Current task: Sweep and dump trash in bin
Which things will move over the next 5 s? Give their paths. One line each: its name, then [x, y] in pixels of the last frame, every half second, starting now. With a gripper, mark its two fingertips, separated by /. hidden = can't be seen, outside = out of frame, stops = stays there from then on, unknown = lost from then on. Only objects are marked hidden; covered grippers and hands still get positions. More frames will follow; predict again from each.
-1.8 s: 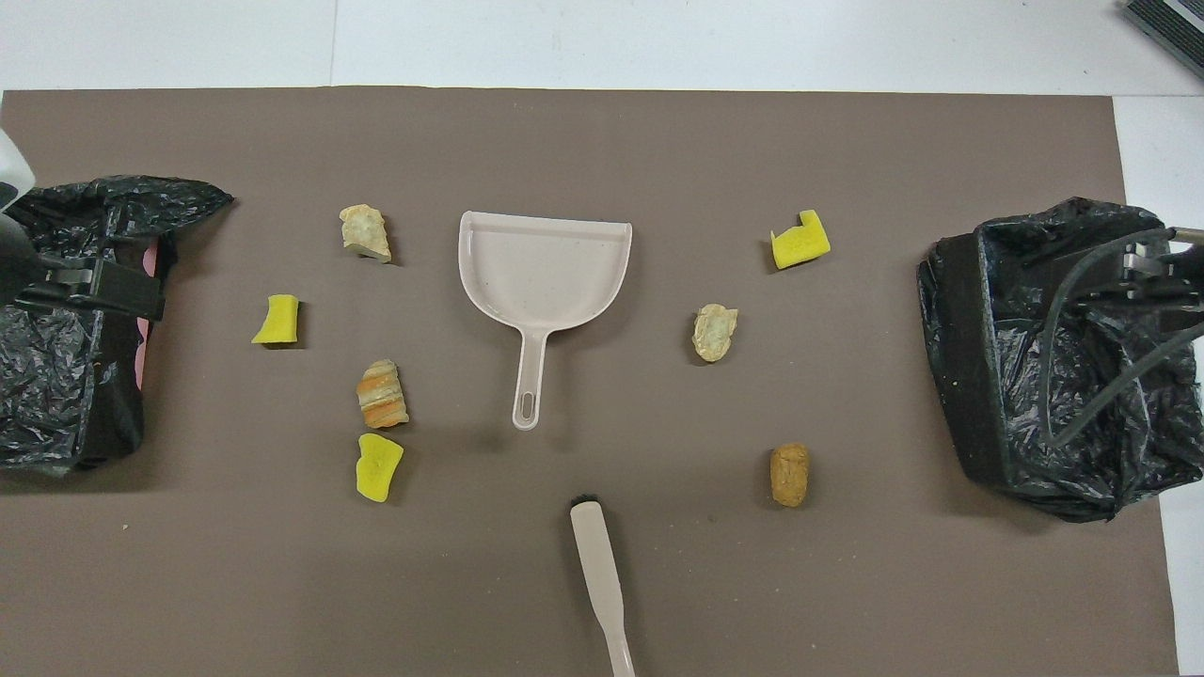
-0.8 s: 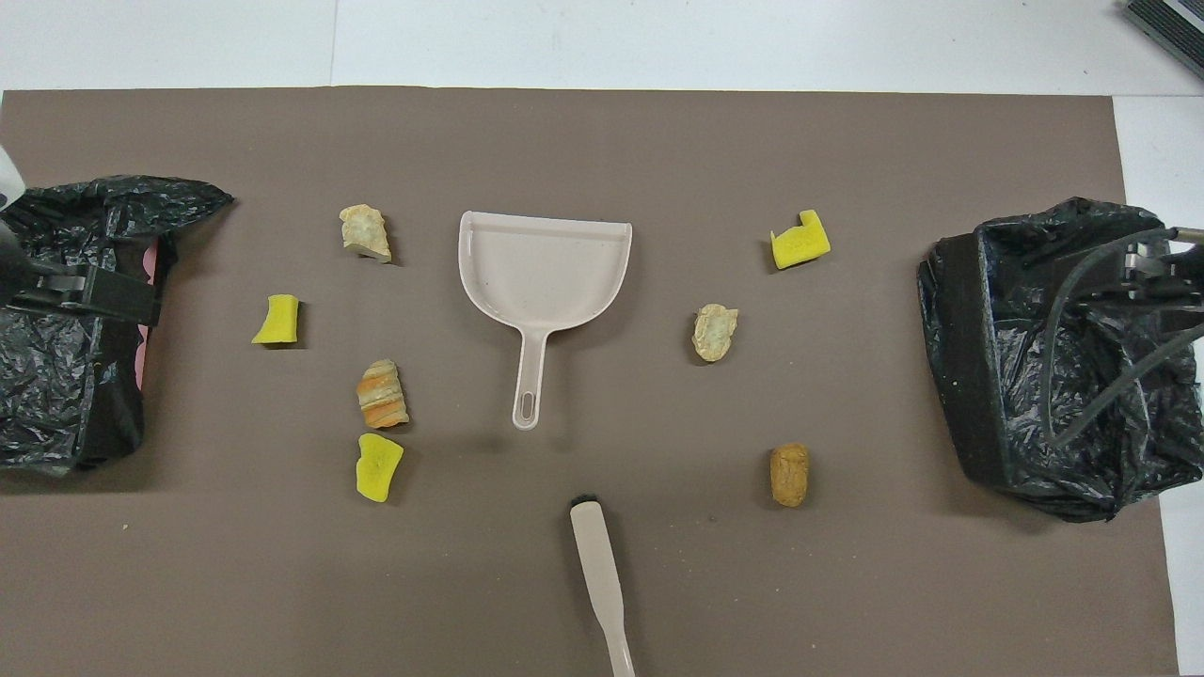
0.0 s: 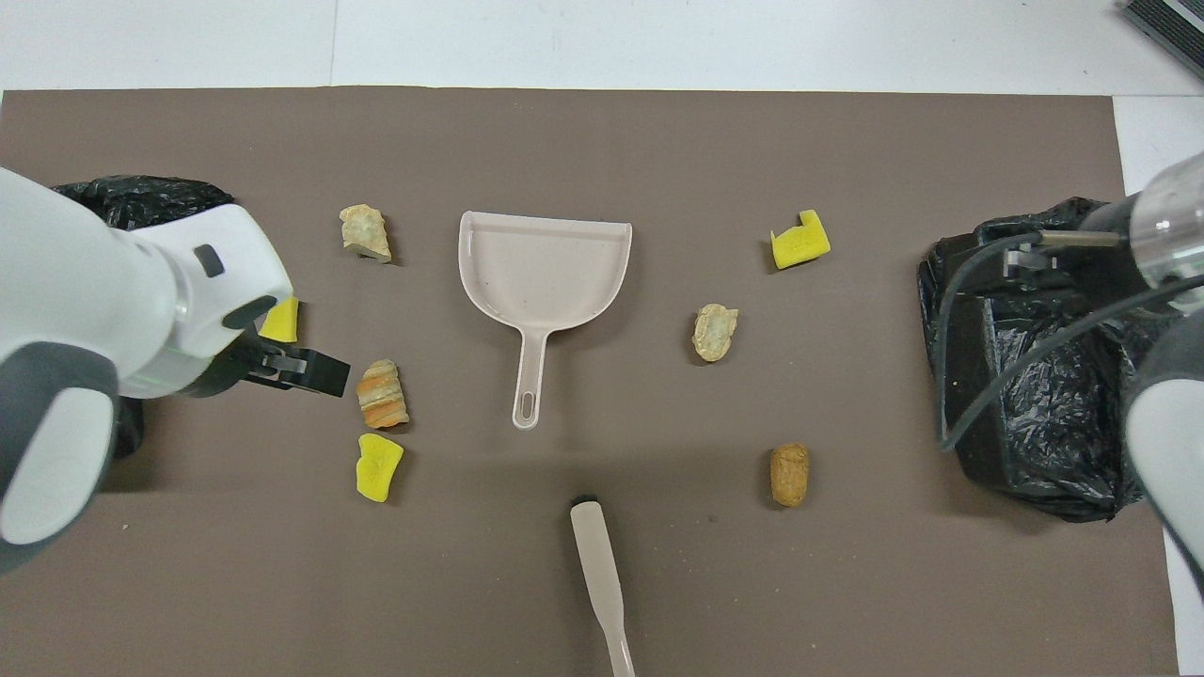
pale pink dustpan: [544, 288] [544, 288] [544, 288] [544, 288] [544, 288] [544, 288] [541, 289] [529, 254] [531, 215] [548, 237] [545, 291]
beige hand brush: [604, 590] [604, 590] [604, 590] [604, 590] [604, 590] [604, 590] [609, 590] [612, 593] [598, 587] [546, 542] [458, 463]
robot's left gripper: [334, 381]/[240, 362] [410, 441]/[325, 425] [508, 492]/[433, 482] [585, 566]/[512, 557] [632, 634]/[558, 627] [649, 659]/[576, 656] [645, 656]/[590, 657] [627, 653]/[607, 654] [620, 649]/[600, 650] [566, 590]/[545, 593] [482, 492]/[461, 498]
robot's right gripper: [1055, 297]/[948, 288] [872, 279]/[779, 269] [741, 284]/[654, 271] [636, 327]/[554, 320] [573, 353]/[499, 350] [559, 376]/[489, 378] [552, 394]/[516, 396] [542, 388]/[518, 390] [591, 302]/[569, 312] [652, 287]/[638, 307] [670, 283]/[669, 308]

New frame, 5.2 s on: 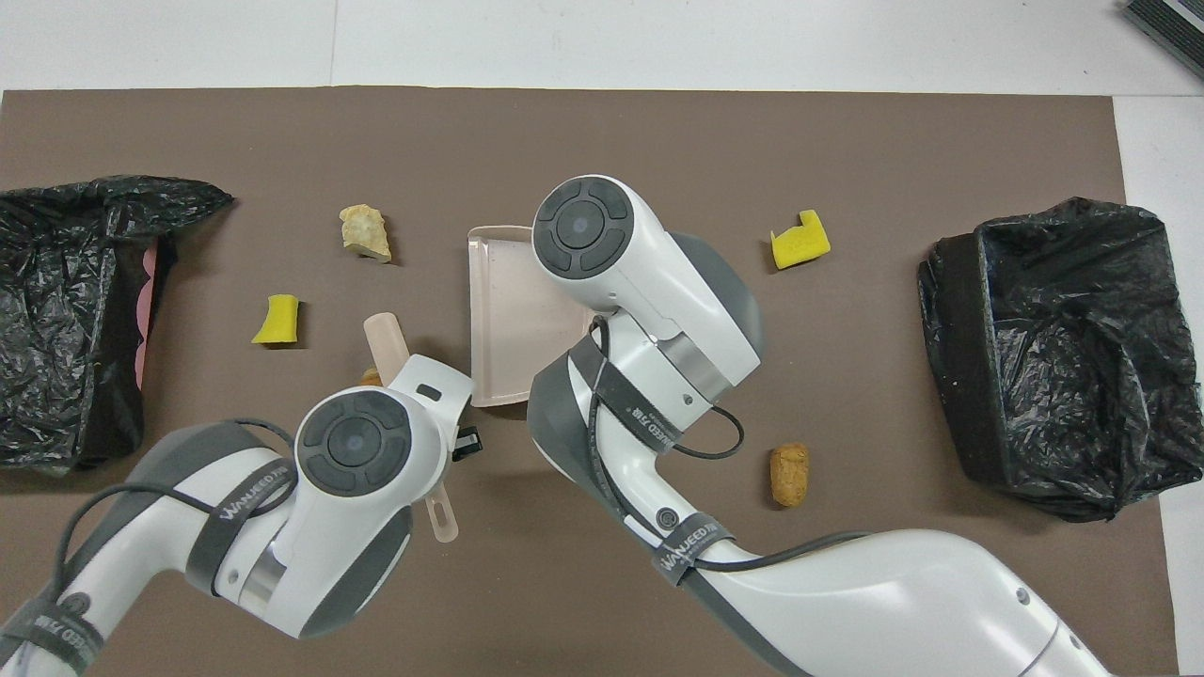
pale pink dustpan: [536, 316] [532, 344] [527, 365] [521, 371] [521, 374] [521, 374] [521, 374] [529, 371] [537, 374] [553, 359] [577, 337]
beige hand brush: [412, 423] [301, 384] [204, 374] [247, 407] [326, 437] [420, 442] [485, 410] [414, 352] [323, 294] [316, 281] [368, 334]
small yellow sponge piece: [278, 322] hidden [278, 322] [290, 323] [354, 344] [433, 342] [502, 320] [501, 314] [503, 319] [529, 300] [560, 275]
yellow sponge piece with green backing: hidden [378, 466] [378, 466] [378, 466] [384, 467] [425, 470] hidden [418, 472] stops
orange striped bread piece: [382, 395] [382, 395] [382, 395] [382, 395] [389, 394] [446, 389] [521, 373] [539, 367] [548, 370] [563, 357] [588, 337]
pale angular bread chunk: [365, 233] [365, 233] [365, 233] [365, 233] [365, 233] [365, 233] [365, 233] [365, 233] [365, 233] [374, 233] [430, 290]
robot's left gripper: [439, 456]/[419, 463] [327, 416]/[306, 423] [221, 410]/[198, 413] [256, 443]/[235, 443] [344, 475]/[323, 478] [447, 473]/[428, 478] [525, 444]/[505, 448] [433, 386]/[412, 390] [327, 335]/[306, 335] [311, 314]/[292, 309] [349, 371]/[333, 361]
robot's right gripper: [655, 289]/[657, 314] [647, 314]/[649, 338] [644, 335]/[646, 359] [642, 349]/[643, 373] [642, 352]/[643, 375] [643, 352]/[644, 376] [644, 352]/[644, 376] [650, 345]/[651, 369] [657, 340]/[660, 364] [673, 344]/[673, 368] [702, 334]/[698, 358]

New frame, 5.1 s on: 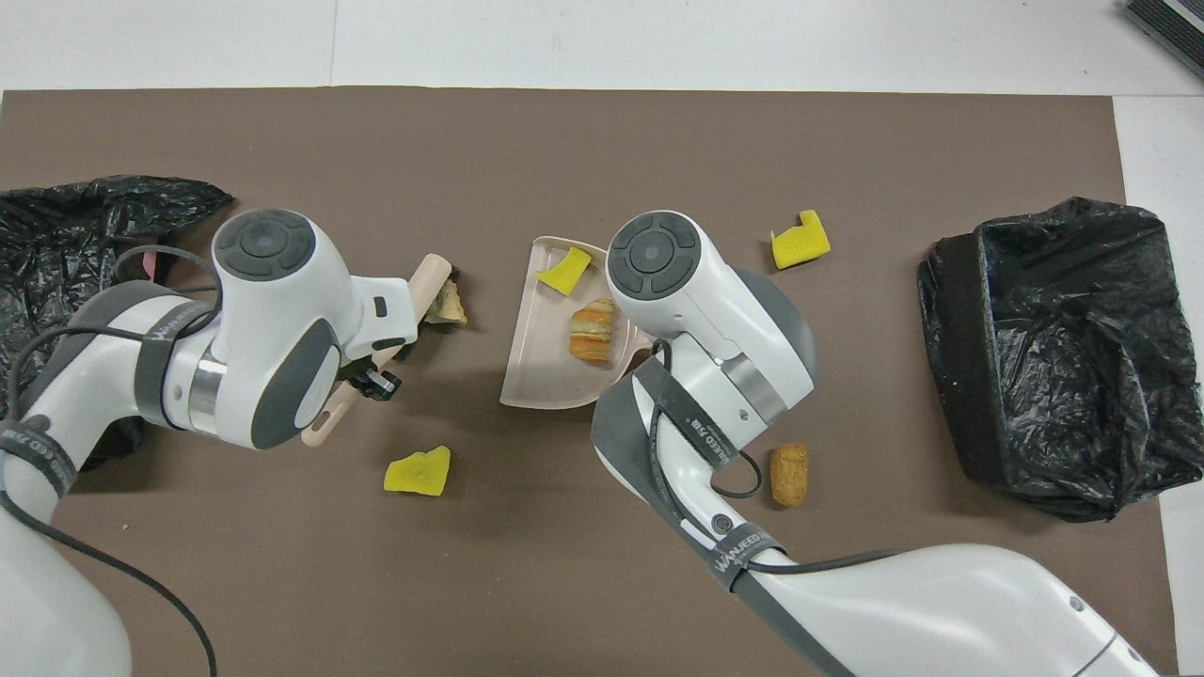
pale pink dustpan: [581, 333] [587, 337] [587, 337] [587, 337] [589, 344] [592, 354] [593, 355] [594, 354] [602, 350] [634, 326] [720, 272]
beige hand brush: [380, 346] [487, 427] [472, 457] [431, 509] [428, 517] [440, 501] [498, 482] [571, 450] [581, 400] [542, 396] [532, 453]
small yellow sponge piece: [566, 271] [574, 275] [574, 275] [574, 275] [569, 284] [562, 299] [561, 301] [562, 299] [571, 297] [602, 274] [684, 214]
yellow sponge piece with green backing: [418, 472] hidden hidden hidden hidden [461, 457] [500, 446] hidden hidden [598, 382] [668, 330]
orange striped bread piece: [593, 333] [598, 337] [598, 337] [598, 337] [600, 342] [603, 350] [606, 351] [614, 348] [627, 345] [657, 324] [738, 274]
pale angular bread chunk: [442, 303] [532, 357] [542, 359] [540, 359] [545, 371] [552, 388] [559, 389] [583, 381] hidden [633, 361] [713, 313]
robot's left gripper: [365, 383]/[349, 373] [481, 463]/[462, 457] [492, 477]/[471, 480] [467, 518]/[449, 533] [442, 570]/[426, 586] [481, 522]/[467, 537] [533, 511]/[517, 522] [602, 484]/[585, 493] [620, 430]/[603, 440] [577, 410]/[560, 421] [556, 477]/[536, 485]
robot's right gripper: [706, 333]/[702, 356] [713, 339]/[709, 363] [713, 339]/[709, 362] [712, 339]/[709, 362] [714, 334]/[713, 358] [718, 326]/[720, 350] [718, 318]/[721, 342] [720, 316]/[724, 340] [731, 309]/[735, 333] [754, 294]/[758, 317] [848, 247]/[850, 272]

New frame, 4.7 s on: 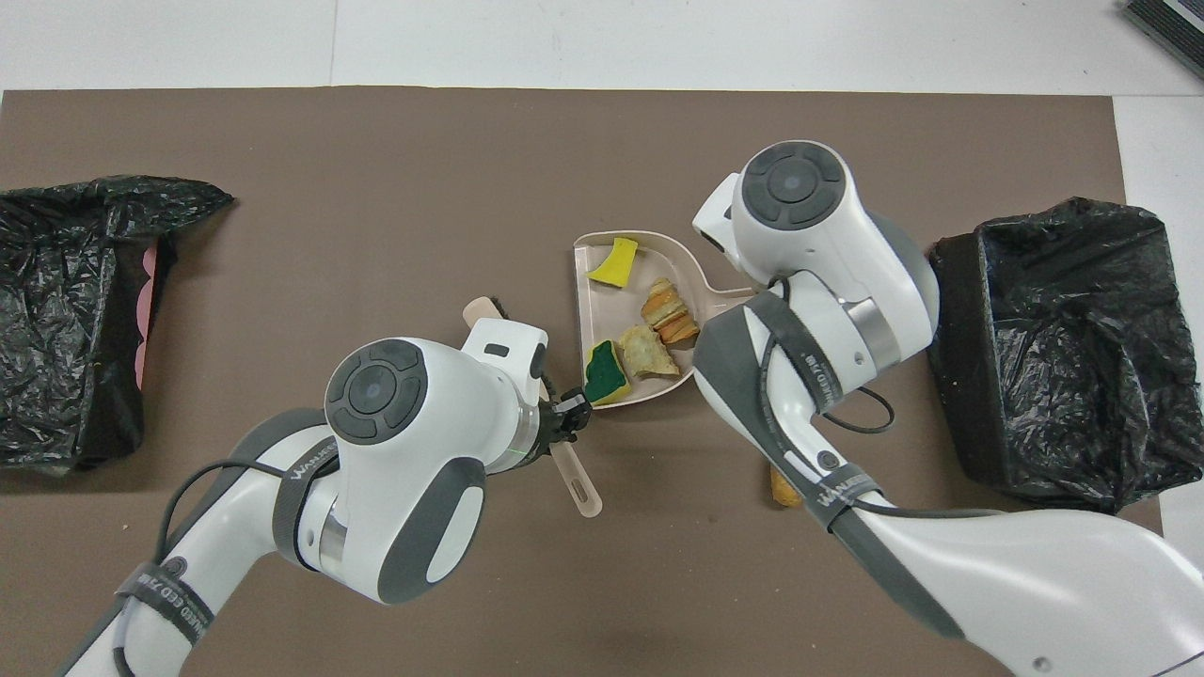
pale pink dustpan: [647, 316] [756, 250] [961, 264] [1112, 294] [1155, 325] [1163, 344] [1187, 371] [1175, 340] [1112, 282] [949, 157] [804, 82]
beige hand brush: [530, 402] [532, 477] [559, 531] [576, 562] stops
small yellow sponge piece: [615, 263] [718, 190] [926, 205] [1075, 235] [1111, 266] [1079, 278] [1029, 294] [1029, 297] hidden [1029, 297] hidden
yellow sponge piece with green backing: [604, 372] [699, 309] [896, 324] [1043, 352] [1077, 379] [1046, 390] [1023, 408] stops
orange striped bread piece: [670, 314] [771, 254] [971, 268] [1122, 293] [1162, 318] [1122, 337] [1069, 365] [1071, 365] [1076, 365] hidden [1076, 365]
pale angular bread chunk: [645, 352] [746, 294] [948, 310] [1099, 338] [1133, 364] [1088, 382] [1044, 412] [1044, 412] [1044, 412] hidden [1044, 412]
robot's left gripper: [568, 430]/[551, 441] [560, 510]/[540, 517] [593, 612]/[572, 615] [602, 596]/[557, 604] [570, 494]/[500, 518] [490, 378]/[418, 405] [352, 333]/[270, 341] [208, 342]/[115, 336] [160, 343]/[60, 337] [159, 338]/[58, 331] [159, 329]/[58, 323]
robot's right gripper: [778, 282]/[781, 306] [901, 235]/[902, 261] [1147, 237]/[1147, 265] outside outside outside outside outside outside [1140, 176]/[1126, 210] [912, 167]/[887, 189]

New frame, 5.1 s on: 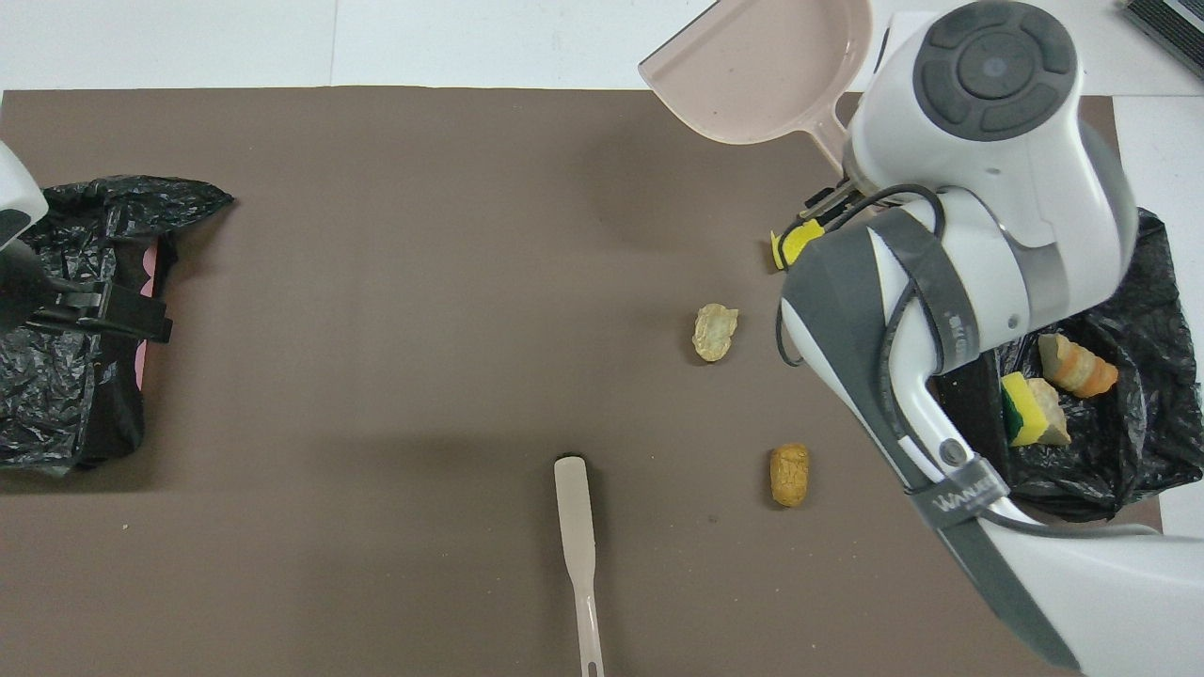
pale pink dustpan: [777, 68] [676, 103] [575, 208] [550, 238] stops
robot's left gripper: [159, 329]/[58, 322] [159, 327]/[58, 321] [159, 327]/[58, 320] [159, 326]/[58, 320] [159, 326]/[58, 320] [159, 326]/[58, 320] [159, 326]/[58, 320] [206, 321]/[107, 308] [342, 288]/[250, 276] [477, 274]/[399, 276] [553, 291]/[482, 292]
robot's right gripper: [874, 174]/[847, 192] [710, 230]/[683, 236] [587, 313]/[561, 314] [557, 336]/[533, 336] [561, 337]/[535, 338] [590, 324]/[518, 326] [638, 375]/[552, 380] [649, 493]/[564, 499] [650, 617]/[574, 630] [624, 644]/[555, 658] [597, 652]/[576, 653]

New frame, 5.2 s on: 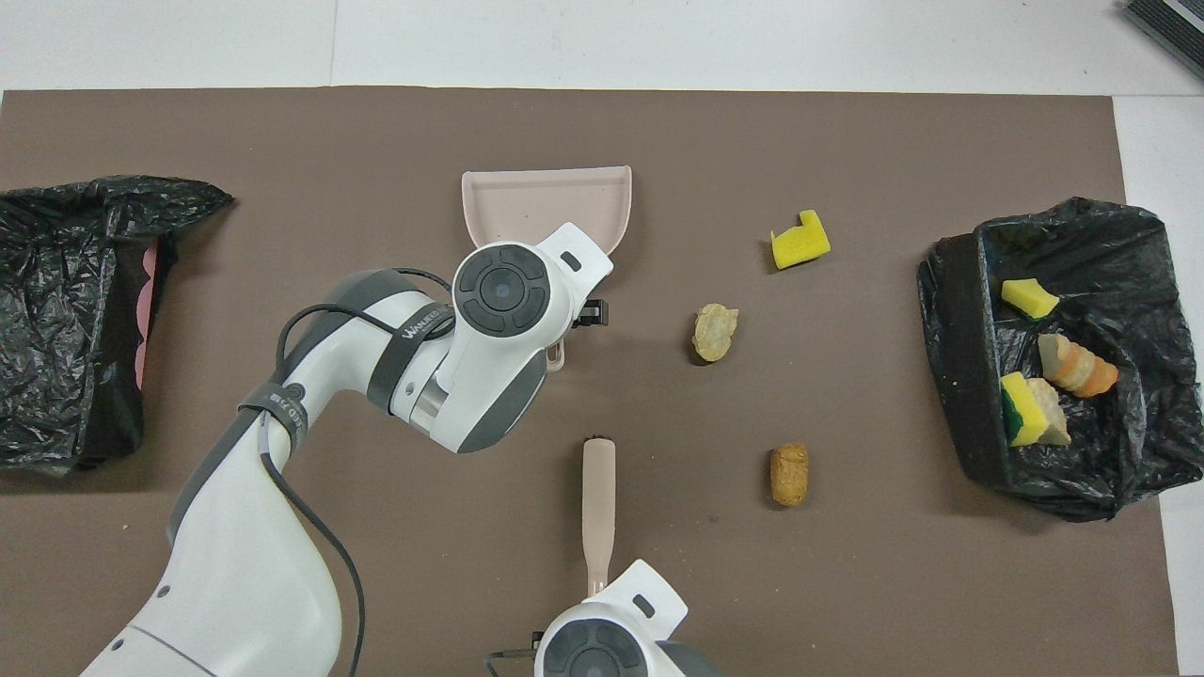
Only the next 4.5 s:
pale pink dustpan: [547, 241] [547, 241] [535, 240] [522, 259] [528, 294] [544, 322] [567, 340] [592, 354] stops
beige hand brush: [598, 547] [706, 537] [782, 553] [788, 552] [769, 496] [745, 426] [702, 408] [655, 419] [694, 389] [810, 313]
pale oval bread piece: [715, 333] [715, 333] [715, 333] [715, 333] [715, 333] [699, 326] [657, 316] [609, 331] [586, 345] [584, 341]
golden brown nugget: [790, 474] [790, 474] [790, 474] [785, 469] [763, 424] [726, 370] [675, 360] [623, 383] [601, 400] [602, 398]
robot's left gripper: [580, 313]/[512, 313] [568, 309]/[525, 310] [549, 314]/[526, 313] [484, 325]/[461, 317] [456, 348]/[442, 329] [451, 362]/[444, 340] [473, 379]/[468, 356] [494, 385]/[490, 362] [508, 386]/[504, 363] [506, 385]/[500, 363]
robot's right gripper: [606, 640]/[585, 639] [709, 624]/[686, 616] [753, 630]/[734, 615] [745, 633]/[728, 617] [731, 578]/[713, 567] [730, 496]/[711, 489] [713, 469]/[693, 468] [665, 518]/[646, 522] [709, 482]/[688, 486] [846, 378]/[825, 382]

